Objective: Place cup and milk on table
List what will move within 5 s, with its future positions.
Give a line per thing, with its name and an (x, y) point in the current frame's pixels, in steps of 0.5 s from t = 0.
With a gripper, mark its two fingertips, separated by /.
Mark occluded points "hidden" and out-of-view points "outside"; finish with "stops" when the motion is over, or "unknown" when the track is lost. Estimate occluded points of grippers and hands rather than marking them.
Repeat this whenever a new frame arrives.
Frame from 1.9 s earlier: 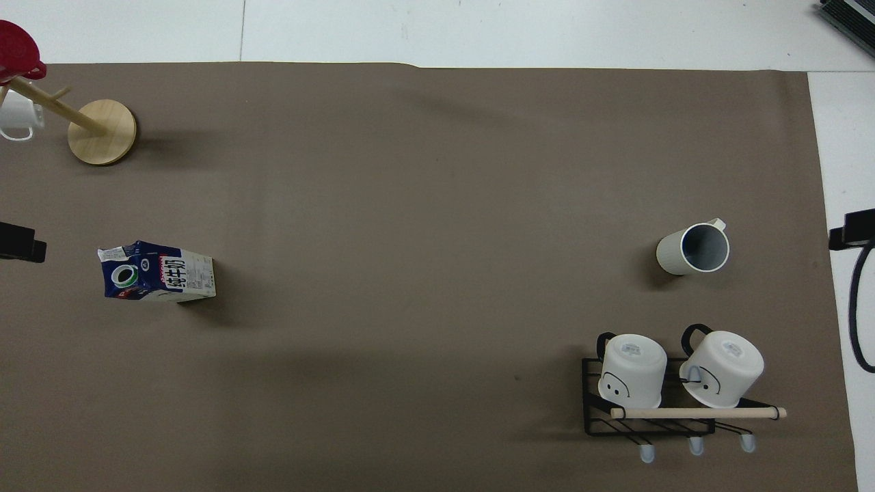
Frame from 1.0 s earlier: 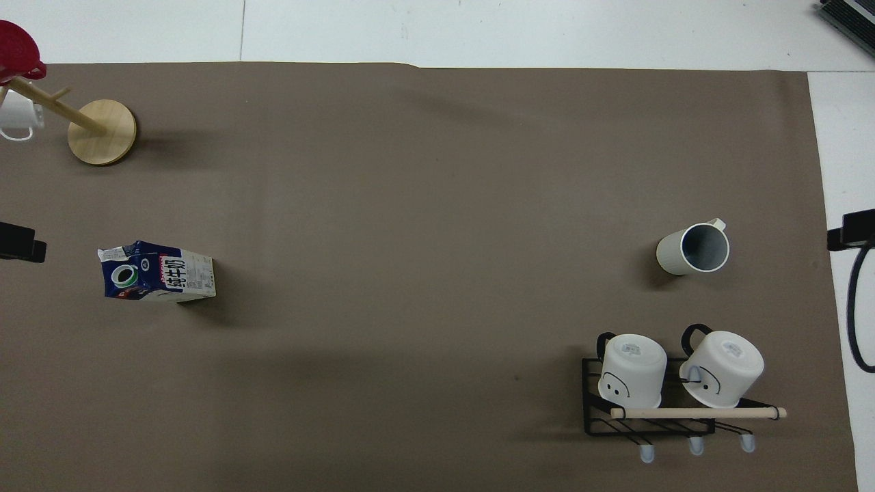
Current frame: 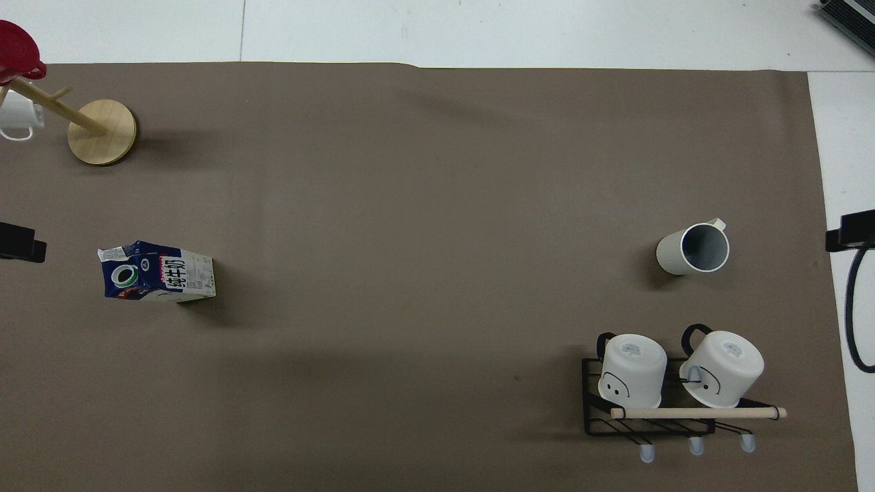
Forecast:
white cup: (693, 249) (693, 249) (693, 249) (693, 249) (693, 249) (693, 249) (693, 249) (693, 249) (693, 249) (684, 237) (663, 209)
robot's left gripper: (33, 251)/outside (33, 251)/outside (29, 252)/outside (31, 252)/outside (40, 258)/outside (81, 269)/(6, 270) (131, 265)/(66, 264) (155, 268)/(93, 266) (163, 268)/(103, 266) stops
robot's right gripper: outside/(835, 241) outside/(835, 241) outside/(822, 247) (832, 253)/(762, 243) (781, 256)/(721, 250) (772, 260)/(718, 256) (749, 248)/(699, 245) (740, 242)/(691, 240) (718, 244)/(694, 242) (712, 233)/(710, 233) (691, 204)/(689, 205)

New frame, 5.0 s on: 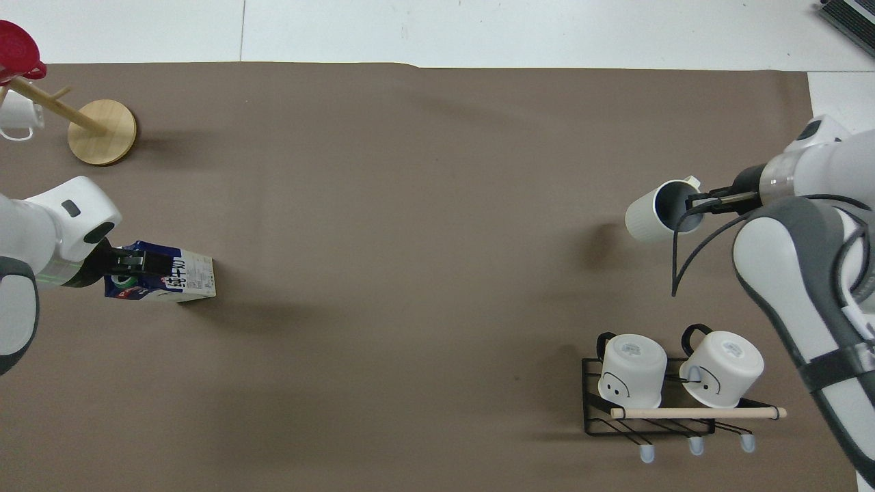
white cup: (663, 209) (631, 208) (612, 208) (597, 209) (490, 218) (434, 231) (420, 236) (424, 247) stops
blue and white milk carton: (157, 272) (159, 272) (160, 271) (160, 270) (160, 269) (160, 269) (160, 269) (160, 269) (165, 269) (194, 265) (201, 265)
robot's left gripper: (164, 268)/(105, 266) (160, 268)/(114, 267) (154, 267)/(125, 266) (153, 265)/(125, 265) (152, 265)/(124, 264) (153, 265)/(125, 264) (153, 265)/(125, 264) (153, 265)/(125, 264) (156, 265)/(128, 265) (195, 259)/(169, 261) (291, 270)/(265, 274)
robot's right gripper: (691, 204)/(689, 205) (638, 200)/(636, 201) (638, 200)/(636, 201) (617, 203)/(614, 203) (510, 211)/(507, 211) (450, 233)/(447, 233) (446, 238)/(443, 238) (455, 247)/(440, 247) (475, 246)/(428, 247) (546, 228)/(489, 223) (637, 207)/(575, 203)

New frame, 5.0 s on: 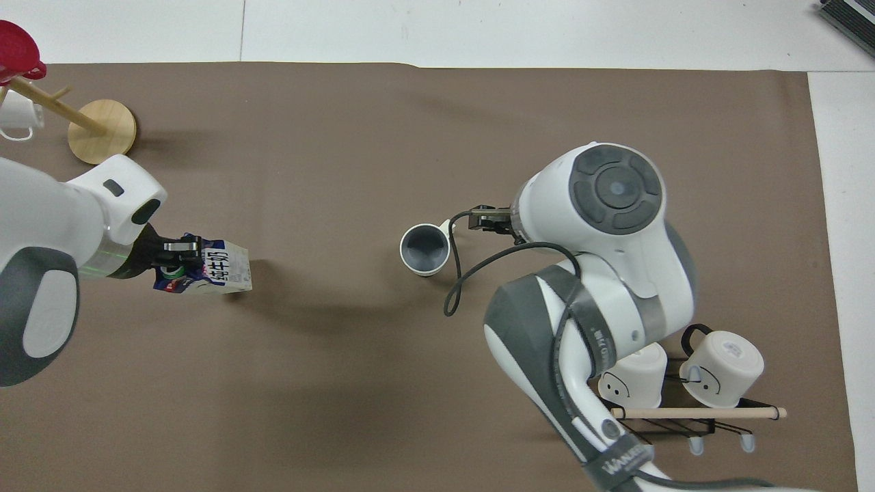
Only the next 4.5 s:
blue and white milk carton: (201, 265) (337, 264) (350, 261) (357, 259) stops
robot's left gripper: (291, 270)/(265, 274) (336, 260)/(311, 264) (356, 256)/(332, 260) (357, 257)/(334, 260) (376, 254)/(320, 263) (327, 265)/(257, 276) (182, 266)/(106, 270) (100, 262)/(22, 258) (92, 261)/(13, 256) (75, 260)/outside
robot's right gripper: (637, 207)/(575, 203) (762, 215)/(692, 208) outside/(803, 243) outside/(798, 247) outside/(803, 244) outside/(800, 246) stops

